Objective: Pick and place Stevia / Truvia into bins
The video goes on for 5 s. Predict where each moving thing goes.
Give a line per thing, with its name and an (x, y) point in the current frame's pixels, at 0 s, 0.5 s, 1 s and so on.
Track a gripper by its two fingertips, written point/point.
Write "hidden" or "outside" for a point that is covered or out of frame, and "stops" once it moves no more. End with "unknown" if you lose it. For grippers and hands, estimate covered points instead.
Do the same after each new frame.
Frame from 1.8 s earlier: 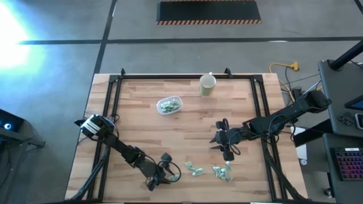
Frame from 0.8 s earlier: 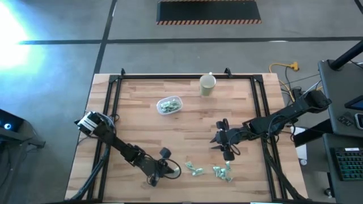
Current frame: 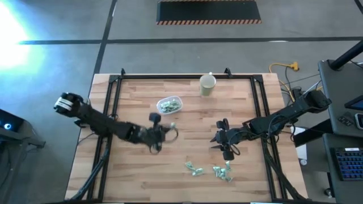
green sweetener packet: (172, 126) (170, 104) stops
robot's left gripper: (170, 129)/(170, 129) (167, 106)/(167, 106) (165, 105)/(165, 105) (165, 105)/(165, 105) (164, 102)/(166, 107) (163, 105)/(165, 112) (167, 131)/(166, 138) (168, 139)/(166, 147) stops
robot's right gripper: (212, 147)/(211, 142) (212, 147)/(211, 143) (212, 147)/(211, 143) (212, 147)/(211, 143) (212, 147)/(211, 143) (212, 147)/(211, 143) (215, 160)/(214, 156) (223, 176)/(222, 171) (223, 176)/(222, 171) (223, 174)/(222, 170) (223, 171)/(223, 171)

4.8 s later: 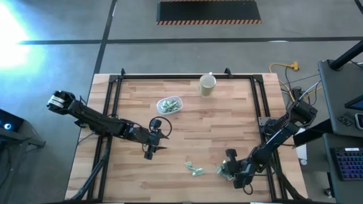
robot's right gripper: (223, 172)/(223, 171) (223, 170)/(223, 170) (216, 150)/(216, 150) (203, 122)/(203, 122) (189, 115)/(189, 115) (175, 110)/(175, 110) (172, 104)/(172, 104) (175, 99)/(175, 99) (174, 103)/(175, 101) (182, 113)/(182, 109) (205, 140)/(204, 137)

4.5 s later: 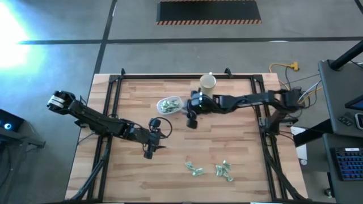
green sweetener packet: (190, 166) (190, 166) (190, 166) (190, 166) (190, 167) (188, 161) (174, 147) (162, 130) (165, 113) (167, 107) (169, 106)
robot's left gripper: (167, 138)/(166, 146) (171, 140)/(169, 148) (185, 159)/(182, 166) (191, 167)/(187, 173) (191, 165)/(189, 169) (189, 162)/(189, 163) (173, 149)/(173, 149) (158, 128)/(158, 128) (163, 110)/(163, 110) (170, 104)/(170, 104) (168, 102)/(170, 106)
robot's right gripper: (182, 113)/(182, 109) (205, 140)/(204, 137) (215, 146)/(215, 144) (215, 146)/(215, 144) (215, 146)/(215, 144) (215, 146)/(215, 144) (213, 144)/(213, 142) stops

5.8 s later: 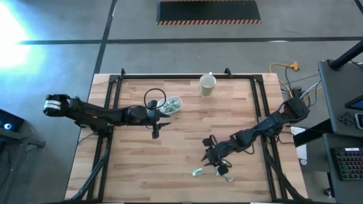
green sweetener packet: (198, 172) (198, 172) (198, 172) (197, 172) (197, 172) (197, 170) (194, 158) (185, 131) (180, 107) (177, 99) (172, 102)
robot's left gripper: (170, 117)/(170, 122) (169, 117)/(170, 123) (169, 117)/(170, 123) (169, 118)/(170, 123) (169, 118)/(170, 123) (169, 118)/(170, 123) (169, 118)/(170, 123) (167, 117)/(167, 122) (158, 113)/(159, 119) stops
robot's right gripper: (204, 165)/(202, 161) (201, 170)/(198, 164) (202, 171)/(199, 165) (202, 173)/(199, 167) (201, 173)/(198, 168) (200, 170)/(199, 169) (197, 160)/(196, 160) (188, 130)/(188, 130) (182, 107)/(182, 107) (179, 100)/(179, 100) (174, 101)/(174, 101)

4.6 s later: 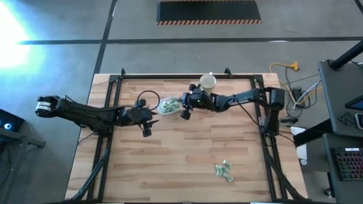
green sweetener packet: (218, 170) (218, 170) (218, 170) (218, 170) (218, 170) (218, 170) (218, 170) (218, 170) (215, 165) (212, 159) (209, 153)
robot's right gripper: (178, 100)/(178, 100) (174, 102)/(174, 101) (173, 107)/(173, 105) (178, 110)/(178, 105) (207, 140)/(206, 135) (221, 165)/(220, 160) (219, 169)/(218, 164) (219, 171)/(217, 166) (218, 169)/(218, 168) (209, 170)/(209, 169) (208, 153)/(208, 153)

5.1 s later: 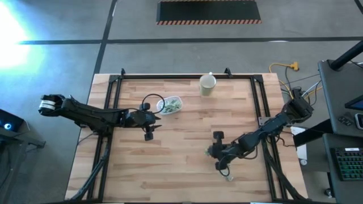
green sweetener packet: (208, 152) (207, 152) (206, 152) (206, 152) (198, 139) (188, 119) (177, 104) (171, 104) stops
robot's right gripper: (208, 151)/(208, 150) (207, 154)/(207, 150) (207, 153)/(207, 149) (207, 151)/(207, 149) (200, 145)/(200, 144) (187, 115)/(187, 115) (177, 102)/(177, 101) (173, 104)/(174, 104) (175, 106)/(175, 106) (174, 109)/(175, 105) (173, 106)/(174, 102)

